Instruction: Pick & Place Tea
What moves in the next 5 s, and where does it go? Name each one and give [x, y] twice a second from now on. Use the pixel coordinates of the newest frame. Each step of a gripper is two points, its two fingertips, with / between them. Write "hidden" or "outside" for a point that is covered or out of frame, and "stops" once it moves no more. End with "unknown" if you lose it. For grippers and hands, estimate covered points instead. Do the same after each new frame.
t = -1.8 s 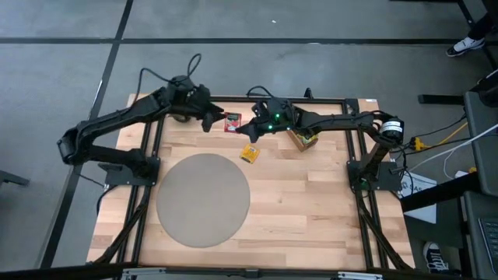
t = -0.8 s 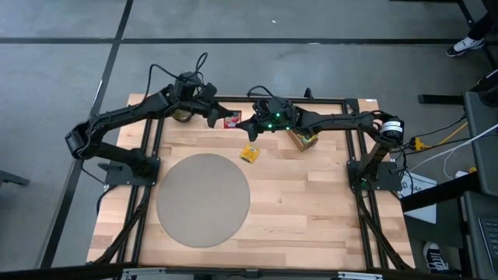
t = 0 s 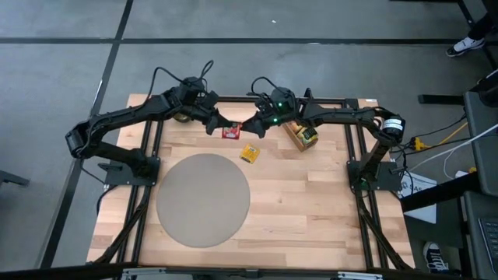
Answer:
red tea packet: [231, 131] [230, 131] [232, 131] [238, 129] [264, 114] [283, 108] stops
robot's left gripper: [232, 125]/[232, 125] [231, 123]/[231, 123] [232, 127]/[232, 127] [234, 123]/[234, 124] [234, 120]/[235, 122] [234, 117]/[235, 120] stops
robot's right gripper: [240, 130]/[242, 126] [239, 133]/[240, 128] [238, 126]/[238, 124] [239, 126]/[239, 126] [264, 112]/[264, 112] [290, 107]/[290, 107] [291, 107]/[291, 107] [288, 108]/[290, 108] [292, 104]/[295, 104] [288, 106]/[291, 106] [290, 104]/[291, 104]

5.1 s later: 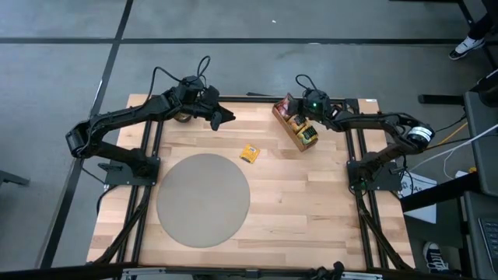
robot's left gripper: [233, 115]/[235, 118] [233, 115]/[235, 118] [233, 115]/[235, 118] [233, 115]/[235, 118] [233, 115]/[235, 118] [233, 115]/[235, 118] [233, 115]/[235, 118] [231, 123]/[233, 127] [235, 142]/[239, 144] [234, 152]/[238, 153] [236, 147]/[240, 149]
robot's right gripper: [292, 103]/[292, 103] [292, 105]/[292, 105] [288, 107]/[289, 107] [284, 112]/[285, 111] [288, 111]/[288, 111] [284, 115]/[289, 113] [286, 107]/[294, 105] [276, 129]/[278, 128] [264, 145]/[265, 144] [260, 149]/[260, 149] [255, 154]/[255, 154]

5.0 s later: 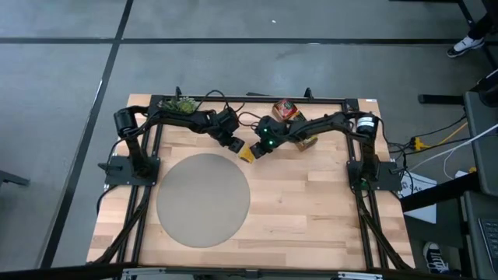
yellow tea packet: [247, 153] [246, 153] [245, 152] [243, 152] [239, 149] [234, 132] [232, 122] [242, 122] [246, 122] [246, 122] [243, 115]
robot's left gripper: [236, 147]/[240, 149] [236, 151]/[240, 153] [235, 154]/[240, 156] [238, 154]/[241, 155] [237, 152]/[237, 152] [229, 134]/[229, 134] [224, 119]/[224, 119] [235, 119]/[235, 119] [238, 120]/[238, 120] [236, 116]/[235, 119] [227, 107]/[231, 112]
robot's right gripper: [255, 154]/[255, 154] [254, 154]/[254, 154] [253, 153]/[253, 153] [251, 152]/[251, 152] [249, 151]/[249, 151] [245, 136]/[246, 137] [247, 119]/[247, 123] [249, 121]/[249, 124] [249, 122]/[249, 123] [250, 125]/[250, 125] [246, 117]/[246, 117]

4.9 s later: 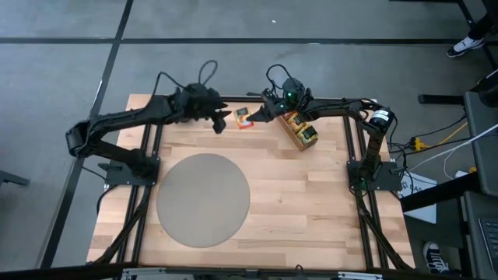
yellow tea packet: [244, 118] [241, 103] [237, 97] [237, 97] [237, 106] [237, 111] [237, 113] [241, 116] [270, 116] [289, 118] [296, 120]
robot's left gripper: [228, 107]/[231, 113] [225, 105]/[229, 106] [235, 101]/[238, 101] [237, 100]/[238, 100] [237, 107]/[237, 107] [235, 114]/[236, 114] stops
robot's right gripper: [248, 120]/[248, 120] [244, 106]/[244, 106] [239, 99]/[239, 99] [239, 97]/[239, 97] [241, 102]/[241, 103] [243, 107]/[243, 107] [243, 108]/[243, 108] [245, 110]/[245, 110] [268, 117]/[268, 117] [298, 115]/[298, 115] [297, 119]/[297, 119]

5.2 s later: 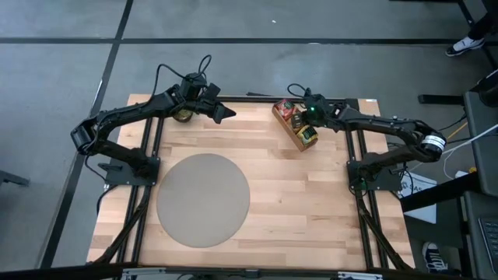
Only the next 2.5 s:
robot's right gripper: [300, 117]/[300, 117] [302, 117]/[302, 117] [300, 117]/[302, 116] [298, 117]/[304, 116] [289, 127]/[294, 126] [287, 149]/[288, 145]

